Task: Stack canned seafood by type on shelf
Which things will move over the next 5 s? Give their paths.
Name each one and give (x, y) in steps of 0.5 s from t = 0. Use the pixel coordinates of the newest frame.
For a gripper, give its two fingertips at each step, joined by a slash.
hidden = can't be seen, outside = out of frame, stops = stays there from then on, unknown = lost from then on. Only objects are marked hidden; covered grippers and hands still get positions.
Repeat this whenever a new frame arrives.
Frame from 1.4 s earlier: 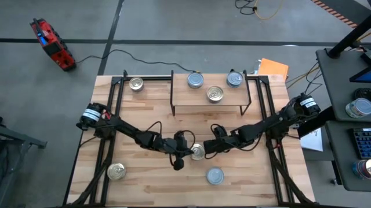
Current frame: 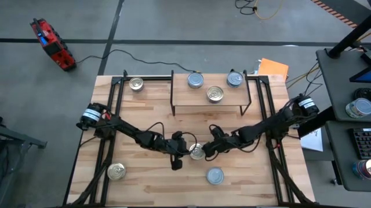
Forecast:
silver-lidded seafood can: (197, 151) (193, 146) (189, 141) (186, 136) (186, 136) (186, 136) (184, 137) (187, 135) (202, 128) (211, 108) (215, 94)
robot's left gripper: (189, 154)/(189, 154) (189, 154)/(189, 154) (185, 154)/(185, 154) (186, 156)/(186, 156) (181, 158)/(181, 158) (179, 154)/(179, 154) stops
robot's right gripper: (202, 148)/(208, 144) (199, 153)/(206, 149) (197, 153)/(204, 150) (197, 153)/(203, 148) (195, 141)/(199, 132) (191, 139)/(194, 127) (187, 141)/(189, 132) (189, 139)/(190, 132) (205, 133)/(207, 126) (220, 108)/(222, 101) (219, 96)/(220, 89)

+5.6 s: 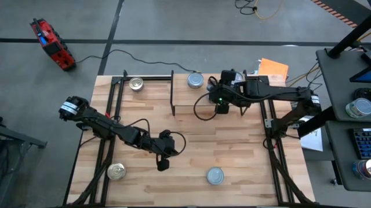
blue-lidded seafood can: (215, 176) (215, 176) (215, 176) (215, 176) (215, 176) (215, 176) (215, 176) (215, 176) (215, 176) (212, 171) (206, 163)
robot's left gripper: (178, 154)/(178, 154) (178, 154)/(178, 154) (178, 154)/(178, 154) (178, 153)/(178, 153) (178, 153)/(178, 153) (178, 153)/(178, 153) (172, 154)/(172, 154) (160, 155)/(160, 155) (168, 156)/(168, 156) (172, 158)/(172, 158) (175, 159)/(175, 159)
robot's right gripper: (216, 92)/(217, 85) (217, 94)/(218, 87) (217, 96)/(218, 88) (216, 99)/(218, 89) (215, 100)/(219, 88) (214, 102)/(219, 90) (210, 124)/(214, 114) (211, 157)/(213, 151) (217, 170)/(217, 170) (216, 174)/(216, 174) (205, 160)/(205, 160)

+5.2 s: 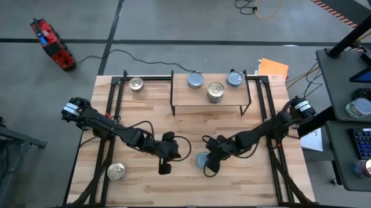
robot's left gripper: (180, 157)/(180, 157) (184, 152)/(184, 152) (196, 157)/(196, 157) (197, 160)/(197, 160) (193, 164)/(193, 164) (196, 161)/(196, 161) stops
robot's right gripper: (207, 157)/(207, 157) (221, 151)/(221, 151) (215, 155)/(215, 155) (215, 156)/(215, 156) (215, 156)/(215, 156) (214, 157)/(215, 156) (212, 158)/(217, 156) (208, 156)/(215, 154) stops

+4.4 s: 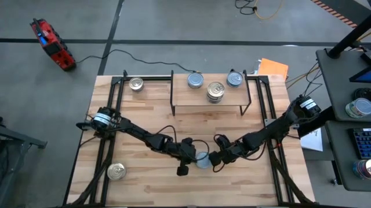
blue-lidded seafood can: (203, 160) (203, 160) (203, 159) (202, 160) (201, 160) (200, 158) (201, 153) (209, 137) (210, 121) (211, 103) (207, 87)
robot's left gripper: (196, 162)/(196, 162) (195, 162)/(195, 162) (195, 162)/(195, 162) (195, 163)/(195, 163) (195, 163)/(195, 163) (194, 163)/(194, 163) (191, 162)/(191, 162) (188, 150)/(188, 150) (180, 129)/(180, 129) (185, 93)/(185, 94) (195, 78)/(193, 87)
robot's right gripper: (209, 158)/(216, 155) (208, 158)/(215, 155) (208, 158)/(215, 154) (208, 158)/(215, 154) (206, 159)/(212, 154) (199, 163)/(204, 158) (203, 160)/(205, 157) (210, 142)/(211, 140) (207, 128)/(209, 125) (214, 109)/(217, 106) (208, 94)/(209, 91)

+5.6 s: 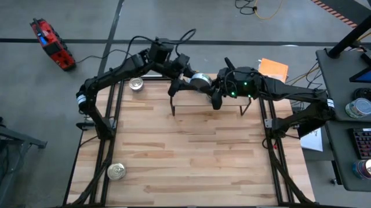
blue-lidded seafood can: (201, 82) (201, 82) (195, 68) (188, 70) (190, 72) (194, 76) stops
robot's left gripper: (199, 79)/(196, 87) (199, 79)/(197, 83) (192, 65)/(193, 67) (185, 69)/(187, 69) (187, 70)/(189, 70) (190, 73)/(192, 73) (191, 74)/(193, 74) (190, 73)/(193, 74) (189, 73)/(193, 75) (187, 73)/(191, 74) (186, 68)/(189, 71)
robot's right gripper: (201, 88)/(203, 84) (200, 88)/(202, 84) (200, 84)/(206, 77) (202, 85)/(209, 79) stops

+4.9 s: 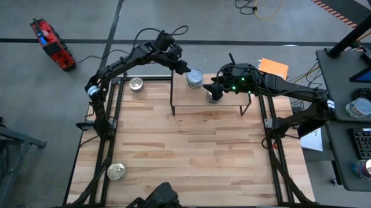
silver-lidded seafood can: (136, 84) (136, 84) (136, 84) (136, 84) (136, 84) (136, 84) (136, 85) (137, 87) (139, 93) (143, 102) (144, 102)
robot's left gripper: (186, 69)/(190, 71) (180, 64)/(185, 67) (182, 69)/(184, 70) (184, 72)/(186, 73) (178, 74)/(180, 75) (152, 72)/(152, 72) (139, 84)/(139, 84) (139, 87)/(139, 87) (141, 96)/(141, 96) (147, 106)/(147, 106) (145, 105)/(145, 105)

